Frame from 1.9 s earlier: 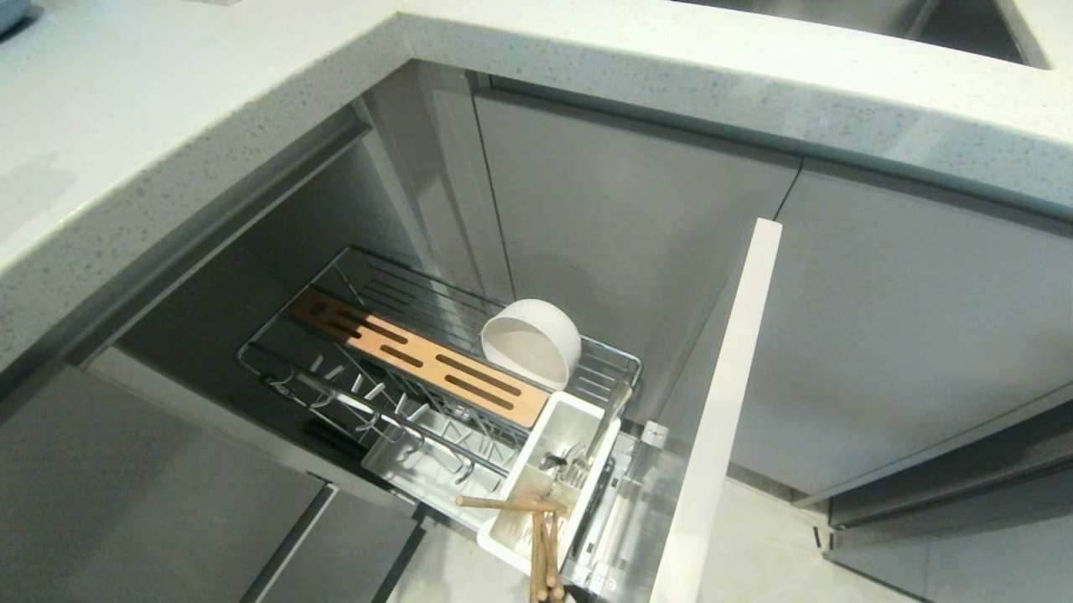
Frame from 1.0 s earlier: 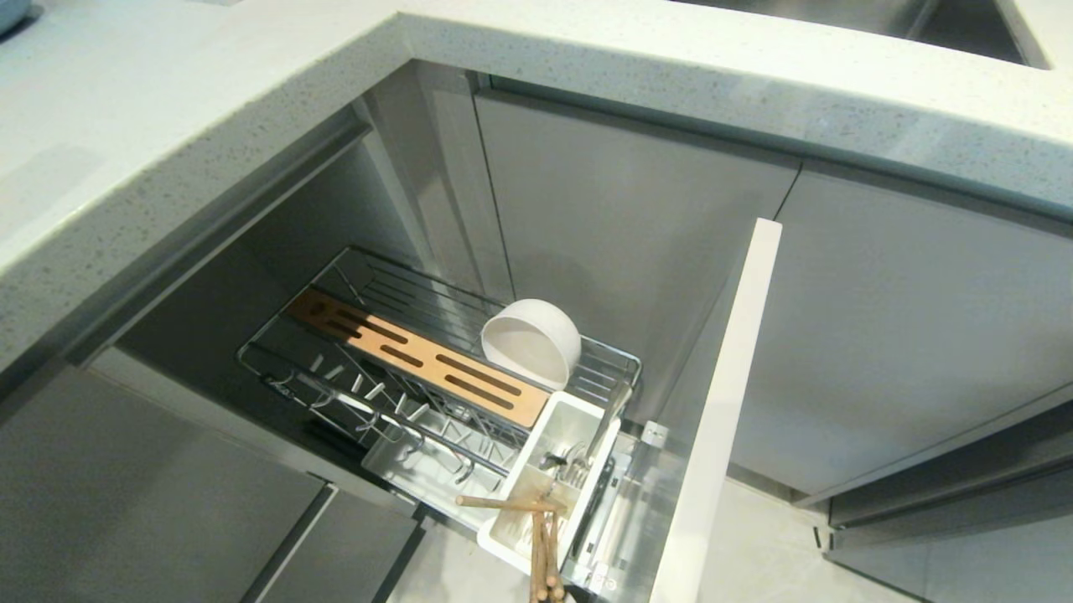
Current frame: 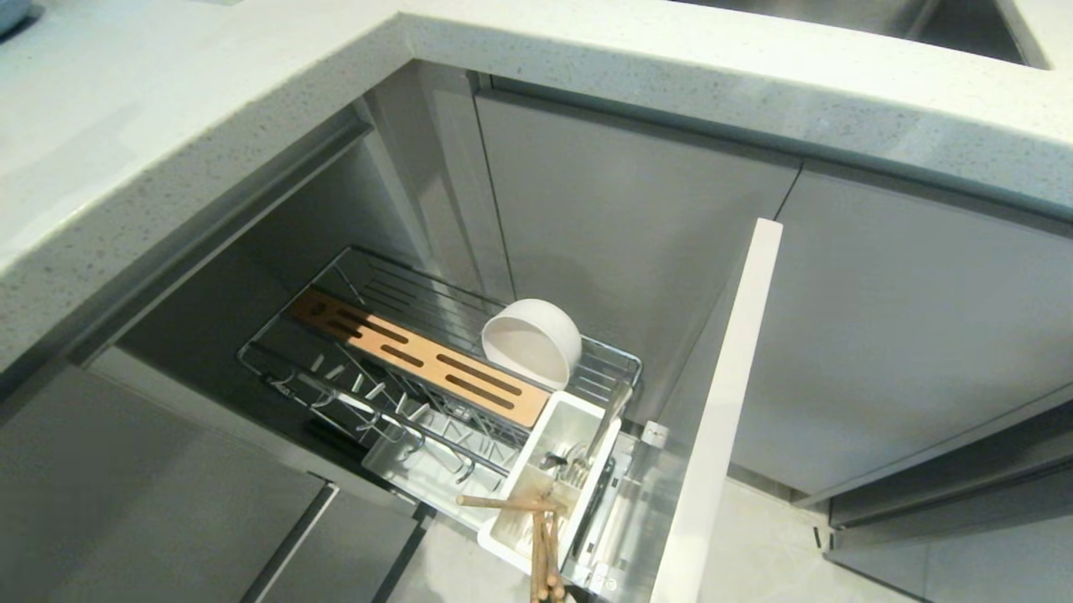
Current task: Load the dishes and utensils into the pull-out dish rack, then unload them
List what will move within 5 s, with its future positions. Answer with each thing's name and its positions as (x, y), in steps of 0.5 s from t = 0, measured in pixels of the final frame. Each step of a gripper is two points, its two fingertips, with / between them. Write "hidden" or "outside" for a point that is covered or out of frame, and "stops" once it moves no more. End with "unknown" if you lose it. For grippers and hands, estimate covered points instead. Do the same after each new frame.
white bowl: (531, 345) (531, 345) (531, 345) (531, 345) (531, 345) (531, 345) (531, 345) (531, 345) (531, 345) (530, 342) (512, 324)
robot's left gripper: outside outside (348, 109)/(349, 107) (469, 258)/(470, 257) (513, 340)/(536, 324) (501, 364)/(564, 316) (527, 372)/(595, 316) (525, 365)/(595, 308) (536, 352)/(582, 316) (553, 337)/(564, 328) (553, 309)/(563, 300)

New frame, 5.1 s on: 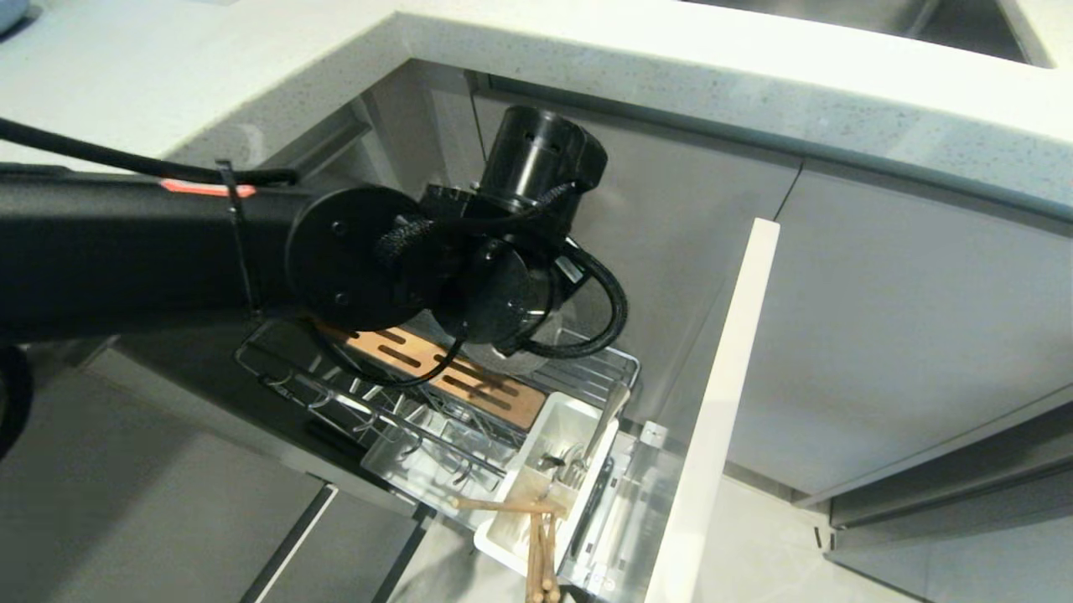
white bowl: (510, 322) (451, 241) (382, 149) (261, 36) (128, 8) (42, 3) hidden hidden hidden hidden hidden
robot's left gripper: (555, 300)/(561, 295) (545, 254)/(547, 252) (440, 73)/(442, 70) outside outside outside outside outside outside outside outside

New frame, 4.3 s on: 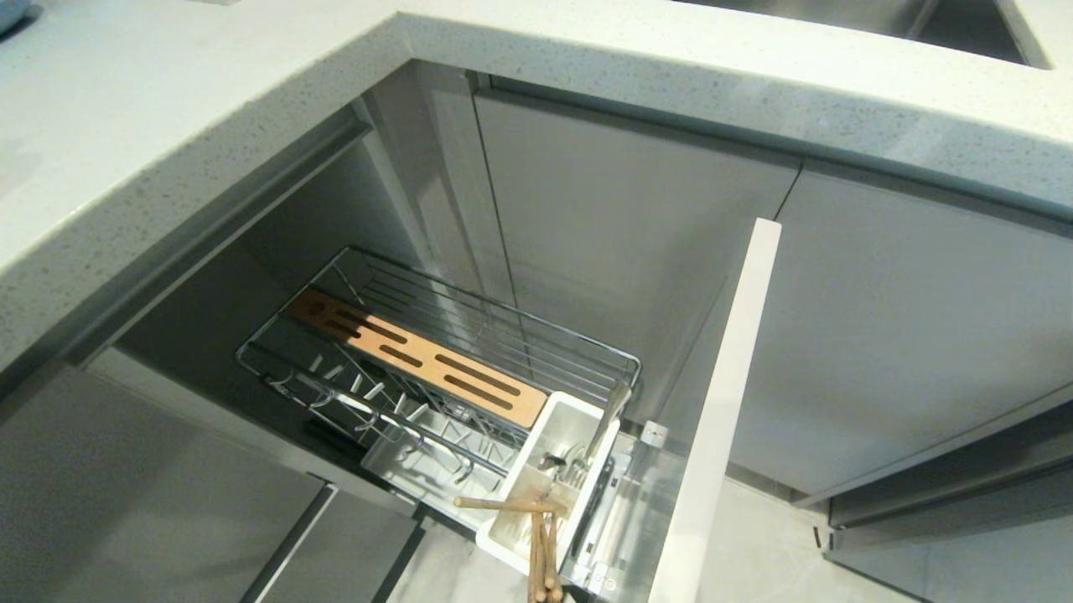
robot's left gripper: outside outside outside outside outside outside outside outside (406, 163)/(408, 161) (492, 326)/(494, 325) (517, 413)/(519, 414)

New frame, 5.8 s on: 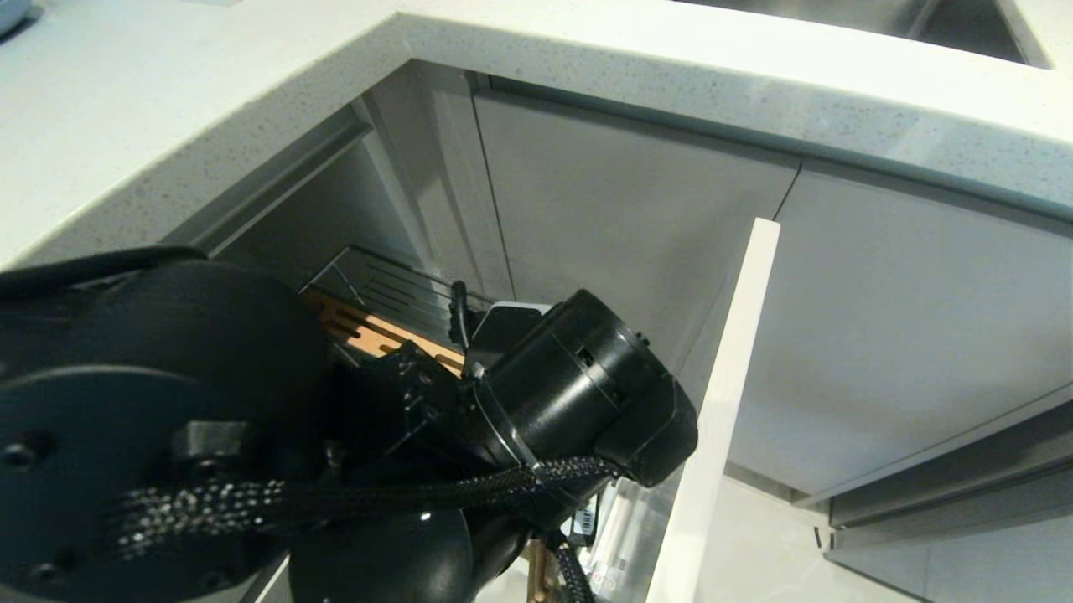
robot's left gripper: (500, 460)/(583, 477) (510, 472)/(615, 500) (520, 479)/(629, 511) (519, 482)/(628, 515) (555, 493)/(589, 504) (569, 497)/(572, 497) (547, 445)/(549, 446) (545, 428)/(547, 428) (551, 422)/(553, 422) (549, 412)/(551, 412) (529, 391)/(531, 392)

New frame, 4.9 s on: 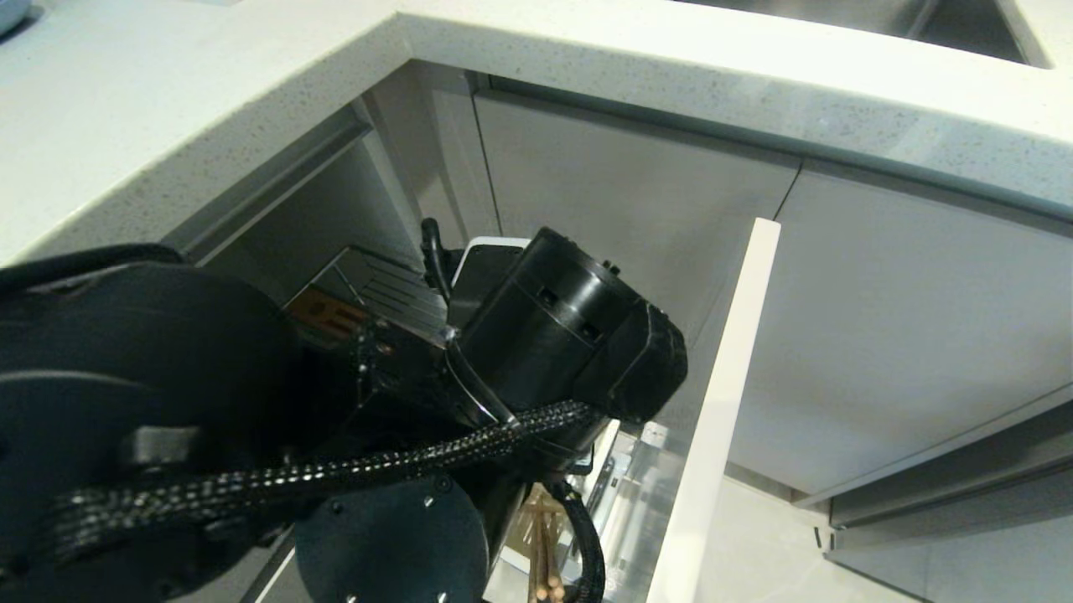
metal spoon: hidden hidden (536, 395) (513, 344) (488, 279) (453, 179) (412, 103) (380, 86) (364, 57) hidden hidden
robot's left gripper: (532, 394)/(534, 395) (518, 364)/(520, 364) (501, 333)/(503, 333) (476, 281)/(479, 281) (436, 221)/(439, 221) (368, 59)/(371, 59) outside outside outside outside outside

